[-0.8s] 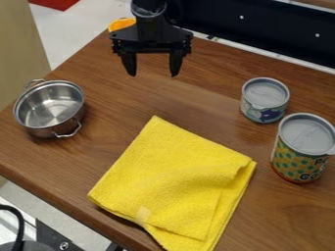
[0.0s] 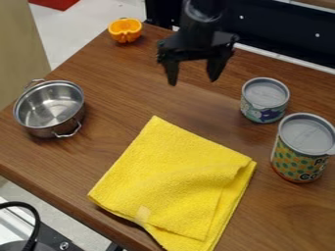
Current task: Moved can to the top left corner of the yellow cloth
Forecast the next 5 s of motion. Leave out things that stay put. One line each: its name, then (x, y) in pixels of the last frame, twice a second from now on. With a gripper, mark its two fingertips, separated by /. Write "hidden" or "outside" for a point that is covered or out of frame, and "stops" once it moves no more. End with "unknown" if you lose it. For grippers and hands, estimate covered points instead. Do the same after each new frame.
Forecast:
small blue-green tuna can: (265, 100) (265, 100) (265, 100) (265, 100) (265, 100) (265, 100) (262, 99) (258, 98) (254, 96) (240, 89) (226, 83)
black robot gripper: (173, 85)/(213, 81) (202, 70)/(235, 53) (233, 77)/(260, 57) (263, 84)/(285, 61) (284, 91)/(303, 67) (293, 98)/(309, 74) (289, 104)/(304, 80) (281, 111)/(297, 87) (273, 117)/(289, 94) (255, 112)/(274, 91) (237, 106)/(258, 88)

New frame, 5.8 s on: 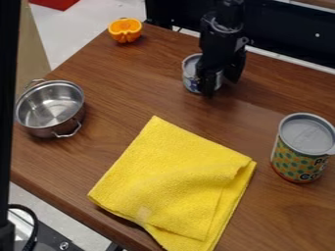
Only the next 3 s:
small blue-green tuna can: (203, 73) (190, 69) (182, 67) (174, 66) stops
black robot gripper: (208, 96)/(233, 82) (195, 92)/(220, 78) (187, 82)/(213, 68) (181, 72)/(207, 56) (181, 78)/(214, 61) (179, 110)/(224, 95) (192, 128)/(243, 115)

